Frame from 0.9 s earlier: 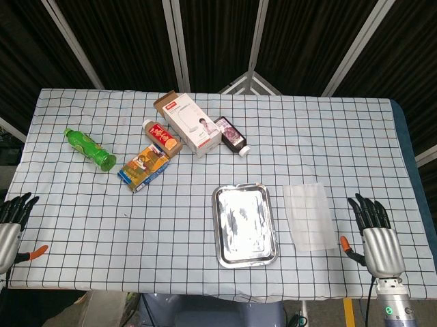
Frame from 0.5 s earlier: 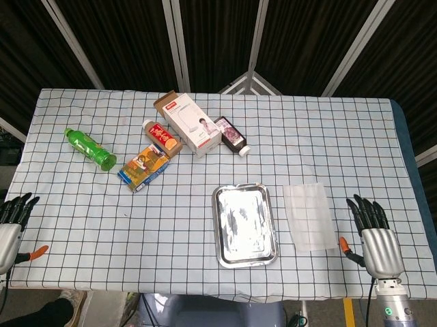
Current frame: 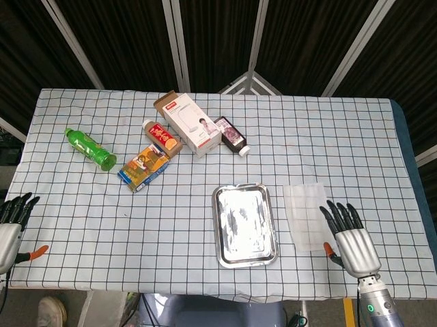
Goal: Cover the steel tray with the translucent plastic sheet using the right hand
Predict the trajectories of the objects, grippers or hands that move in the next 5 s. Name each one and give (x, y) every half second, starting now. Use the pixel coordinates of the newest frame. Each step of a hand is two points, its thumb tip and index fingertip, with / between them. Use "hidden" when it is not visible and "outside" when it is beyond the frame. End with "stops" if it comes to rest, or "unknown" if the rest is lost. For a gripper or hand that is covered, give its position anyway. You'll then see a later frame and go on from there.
translucent plastic sheet: (310, 217) (310, 217) (310, 217) (310, 217) (309, 215) (307, 213) (305, 211) (299, 207) (280, 212) (255, 227) (246, 229)
right robot hand: (326, 243)/(321, 207) (320, 245)/(311, 211) (332, 248)/(326, 213) (338, 249)/(333, 215) (334, 248)/(330, 213) (330, 245)/(327, 216) (326, 242)/(325, 227) (317, 236)/(319, 232) (302, 238)/(304, 236) (281, 253)/(282, 250) (269, 257)/(269, 253)

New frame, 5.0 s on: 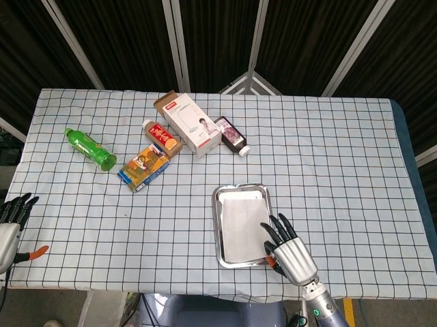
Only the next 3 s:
translucent plastic sheet: (245, 230) (246, 224) (253, 222) stops
right robot hand: (268, 258)/(268, 253) (267, 252)/(268, 249) (273, 249)/(274, 246) (273, 251)/(272, 244) (277, 250)/(267, 227) (284, 249)/(270, 221) (315, 240)/(302, 211)

